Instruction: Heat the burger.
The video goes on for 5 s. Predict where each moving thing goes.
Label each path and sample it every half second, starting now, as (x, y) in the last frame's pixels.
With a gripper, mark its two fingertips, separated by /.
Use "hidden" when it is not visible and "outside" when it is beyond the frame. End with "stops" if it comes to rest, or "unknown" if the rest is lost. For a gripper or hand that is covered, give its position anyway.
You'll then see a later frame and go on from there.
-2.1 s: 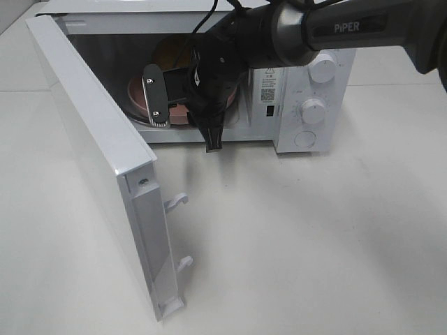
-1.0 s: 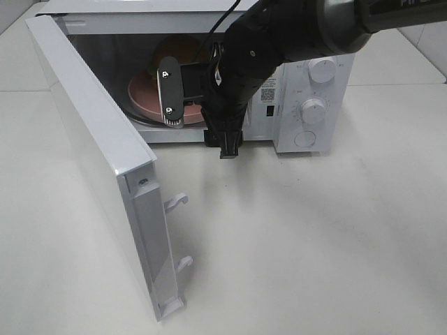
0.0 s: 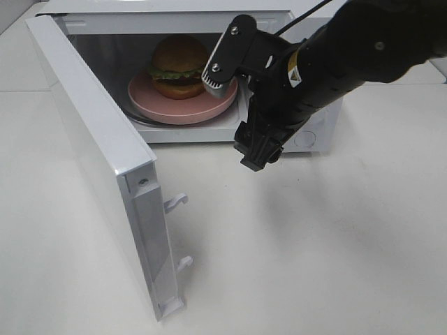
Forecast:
right gripper: (241, 138)/(251, 112) (320, 123)/(331, 100) (398, 108)/(411, 88) outside outside outside outside outside outside outside outside

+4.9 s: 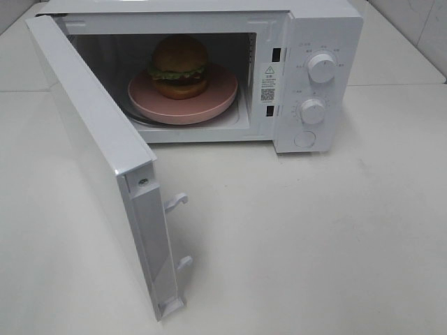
white microwave door: (103, 154) (103, 154) (103, 154) (103, 154) (103, 154) (103, 154) (103, 154) (124, 135) (158, 104) (171, 90) (170, 87)
left gripper: outside outside outside outside outside outside (21, 92)/(24, 100) (58, 89)/(61, 96) (120, 84)/(123, 91) (172, 79)/(175, 87) (217, 76)/(220, 83)

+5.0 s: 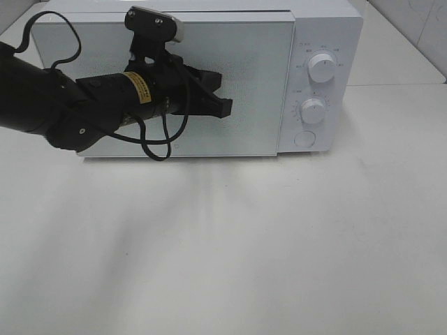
left gripper: (217, 76)/(220, 83) (244, 71)/(247, 78) (235, 53)/(238, 60) (255, 97)/(264, 103) (219, 151)/(230, 157) (139, 140)/(148, 143) (74, 131)/(82, 132) outside outside outside outside

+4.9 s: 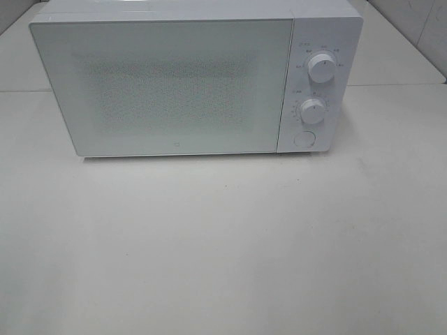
right gripper: outside outside outside outside outside (427, 65)/(433, 54) (405, 64)/(411, 53) (377, 74)/(398, 69) (356, 86)/(391, 86) (338, 95)/(378, 96) (319, 104)/(366, 105)

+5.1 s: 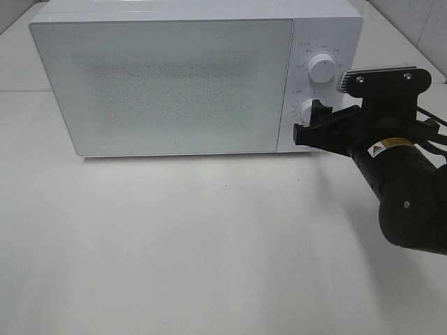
right gripper: (316, 105)/(363, 107) (303, 105)/(351, 107) (291, 105)/(339, 106) (291, 108)/(336, 109) (296, 109)/(330, 110) (302, 106)/(324, 114) (307, 101)/(319, 121) (312, 99)/(314, 123) (309, 99)/(312, 125) (299, 97)/(304, 136) (292, 101)/(307, 135)

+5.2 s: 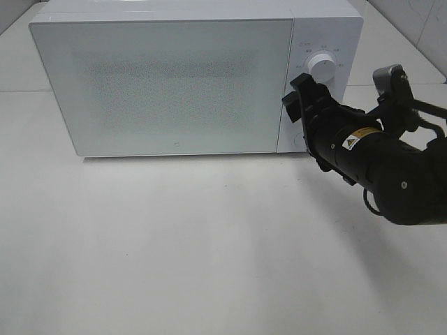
right gripper: (288, 102)/(308, 135) (292, 125)/(306, 148) (295, 148)/(305, 160) (335, 173)/(343, 183) (392, 190)/(402, 206) outside outside outside outside outside outside

